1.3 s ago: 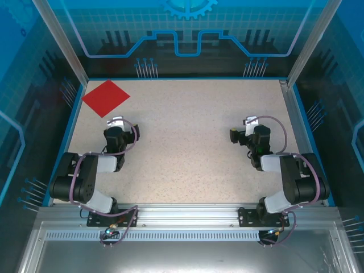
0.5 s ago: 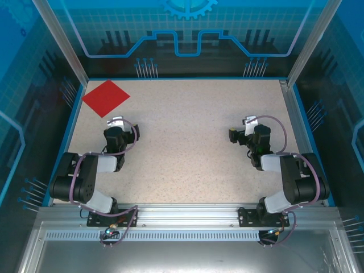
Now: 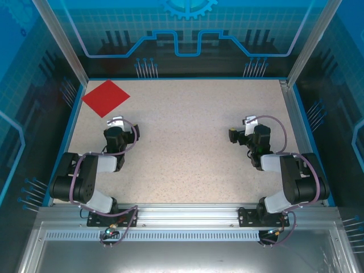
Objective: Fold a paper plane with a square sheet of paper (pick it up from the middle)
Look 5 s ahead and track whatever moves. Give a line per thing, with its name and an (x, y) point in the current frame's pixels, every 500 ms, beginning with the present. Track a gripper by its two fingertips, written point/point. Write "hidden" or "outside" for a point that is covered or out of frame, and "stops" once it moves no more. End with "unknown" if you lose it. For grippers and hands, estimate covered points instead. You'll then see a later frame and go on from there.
red square paper sheet: (106, 98) (106, 98) (106, 98) (106, 98) (106, 98) (106, 99) (128, 105) (167, 123) (170, 129) (171, 130) (185, 141)
robot's left gripper: (114, 128)/(133, 126) (112, 131)/(132, 128) (109, 108)/(127, 99) (111, 106)/(125, 94) (107, 101)/(117, 87) (112, 108)/(121, 94) (133, 117)/(143, 103) (165, 137)/(178, 127) (152, 137)/(167, 128) (131, 144)/(146, 133) (136, 143)/(149, 134)
robot's right gripper: (233, 129)/(251, 125) (234, 127)/(254, 123) (245, 123)/(264, 128) (226, 129)/(242, 135) (211, 124)/(228, 127) (206, 127)/(224, 129) (209, 127)/(227, 130) (209, 128)/(227, 132) (194, 131)/(204, 134) (171, 130)/(180, 132) (186, 147)/(195, 147)

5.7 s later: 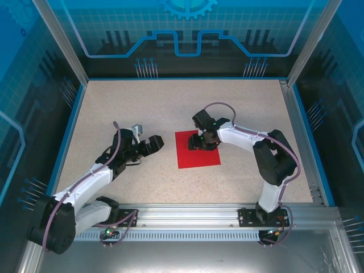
robot's left gripper: (149, 147)/(162, 141) (154, 150)/(168, 144) (158, 150)/(172, 145) stops
robot's right gripper: (192, 148)/(203, 148) (194, 150)/(204, 152) (192, 143)/(211, 144) (189, 146)/(208, 144) (187, 148)/(206, 146) (186, 150)/(205, 149) (186, 150)/(205, 148) (187, 149)/(206, 148) (188, 150)/(206, 148) (188, 149)/(206, 148) (191, 149)/(202, 148)

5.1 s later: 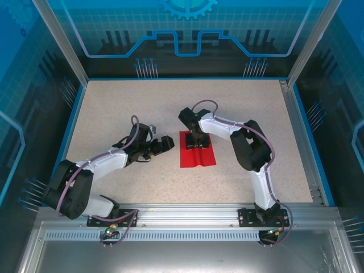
red square paper sheet: (197, 148) (194, 146) (182, 140) (190, 145) (194, 145) stops
robot's left gripper: (158, 151)/(172, 145) (159, 150)/(173, 143) (160, 148)/(173, 140) (169, 151)/(180, 143) (177, 150)/(186, 145) (187, 150)/(190, 148) (188, 148)/(188, 148) (188, 148)/(188, 148) (187, 149)/(187, 149) (186, 149)/(187, 149) (176, 146)/(184, 142)
robot's right gripper: (191, 149)/(201, 148) (189, 146)/(195, 147) (183, 138)/(187, 142) (188, 143)/(198, 148) (195, 143)/(206, 148) (194, 143)/(205, 148) (201, 145)/(212, 151) (200, 147)/(207, 152) (200, 145)/(207, 150) stops

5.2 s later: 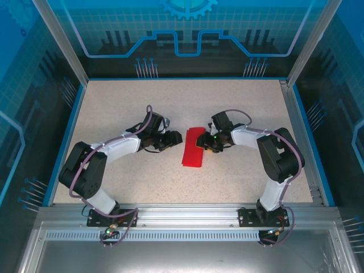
robot's left gripper: (173, 145)/(181, 142) (171, 146)/(180, 143) (171, 147)/(180, 143) (171, 148)/(180, 145) (171, 149)/(180, 145) (171, 149)/(179, 146) (184, 145)/(184, 145) (189, 145)/(189, 145) (189, 148)/(189, 148) stops
robot's right gripper: (198, 146)/(206, 149) (198, 146)/(206, 149) (198, 147)/(207, 149) (198, 147)/(207, 149) (198, 147)/(207, 149) (198, 148)/(207, 149) (198, 148)/(207, 149) (198, 148)/(207, 149) (198, 148)/(207, 149) (198, 147)/(207, 149) (206, 141)/(211, 142)

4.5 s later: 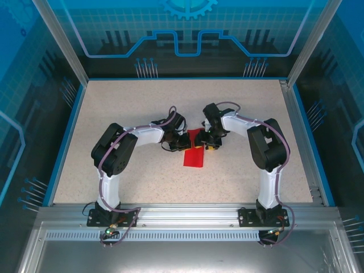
robot's right gripper: (198, 147)/(207, 149) (206, 141)/(210, 142) (197, 142)/(197, 142) (203, 150)/(203, 150) (204, 150)/(204, 150) (201, 153)/(201, 154) (201, 151)/(202, 152) (202, 158)/(203, 158) (199, 158)/(200, 158) (200, 161)/(200, 161) (202, 164)/(202, 165)

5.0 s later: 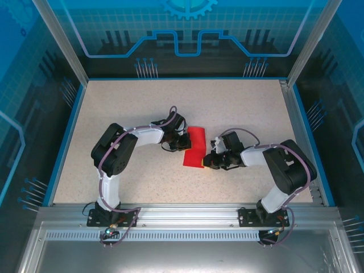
robot's right gripper: (202, 164)/(202, 165) (201, 165)/(202, 165) (202, 166)/(202, 167) (202, 144)/(203, 144) (204, 149)/(204, 149) (203, 142)/(203, 142) (203, 143)/(204, 143) (204, 136)/(204, 136) (204, 138)/(205, 138) (204, 134)/(205, 134) (205, 130)/(206, 130)

